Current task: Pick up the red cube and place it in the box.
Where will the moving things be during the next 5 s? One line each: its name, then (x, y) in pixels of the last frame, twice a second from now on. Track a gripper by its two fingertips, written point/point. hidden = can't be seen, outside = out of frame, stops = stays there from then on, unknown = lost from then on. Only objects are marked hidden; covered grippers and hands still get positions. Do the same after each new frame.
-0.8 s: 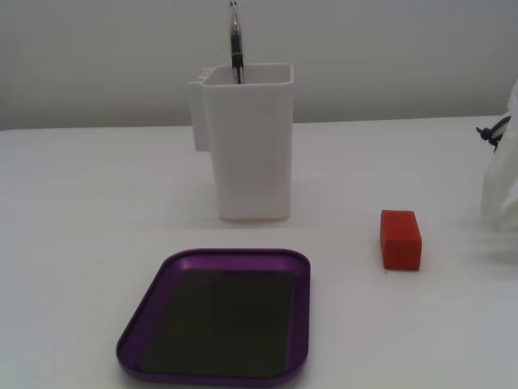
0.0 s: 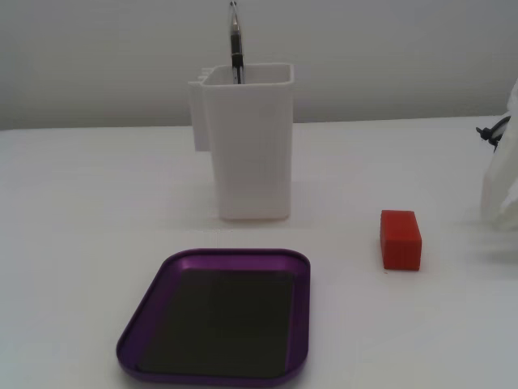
red block: (401, 240) (401, 240) (401, 240) (401, 240) (401, 240) (401, 240) (412, 239) (439, 190) (402, 143) (343, 200) (285, 257)
white robot gripper: (486, 222)/(497, 229) (473, 198)/(483, 208) (461, 173)/(469, 187) (385, 196)/(447, 207) (340, 215)/(435, 223) (345, 238)/(435, 250) (381, 248)/(437, 256) (404, 201)/(463, 203) (366, 150)/(437, 160) (311, 209)/(372, 221) (255, 269)/(308, 281)

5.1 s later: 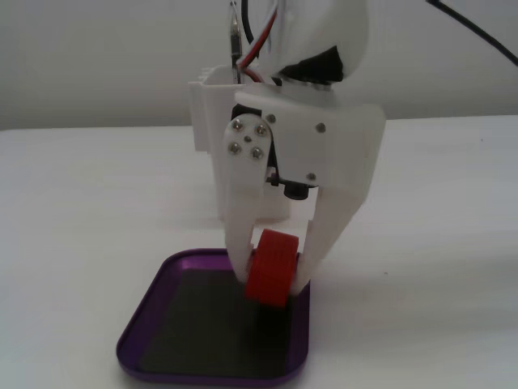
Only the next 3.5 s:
red block: (273, 268) (271, 276) (269, 283) (267, 290) stops
shallow purple tray: (220, 317) (224, 317) (228, 317) stops
white robot gripper: (244, 280)/(295, 293) (218, 211)/(290, 233) (192, 141)/(285, 174) (165, 71)/(281, 115) (304, 54)/(401, 100) (416, 116)/(491, 160) (420, 147)/(491, 202) (422, 165)/(491, 226)

